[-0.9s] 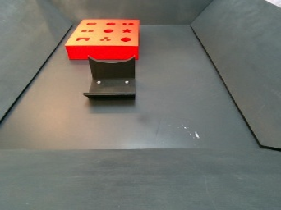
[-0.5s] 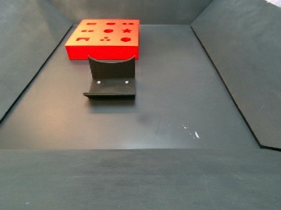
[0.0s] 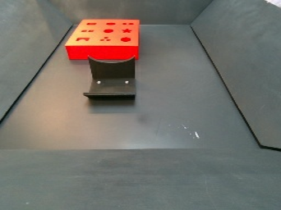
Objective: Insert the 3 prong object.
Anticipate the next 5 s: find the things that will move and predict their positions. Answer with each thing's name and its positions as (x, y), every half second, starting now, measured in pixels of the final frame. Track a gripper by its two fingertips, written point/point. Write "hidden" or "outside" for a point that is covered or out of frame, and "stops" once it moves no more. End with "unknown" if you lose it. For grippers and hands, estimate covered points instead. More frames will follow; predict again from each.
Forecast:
brown three-prong peg: hidden hidden hidden (101, 4) (97, 6) (94, 8) (91, 9) (92, 10) (97, 11) (100, 13) (102, 19)
robot gripper: outside outside outside outside outside outside (82, 6)/(99, 7) (82, 7)/(100, 7) (87, 9)/(104, 8) (91, 12)/(108, 12) (94, 20)/(110, 19)

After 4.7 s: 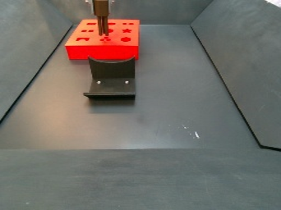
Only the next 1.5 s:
brown three-prong peg: (102, 14) (103, 23) (103, 30) (102, 32)
robot gripper: (93, 14)/(110, 13) (95, 24)/(110, 23) (96, 32)/(111, 31) (95, 35)/(110, 33)

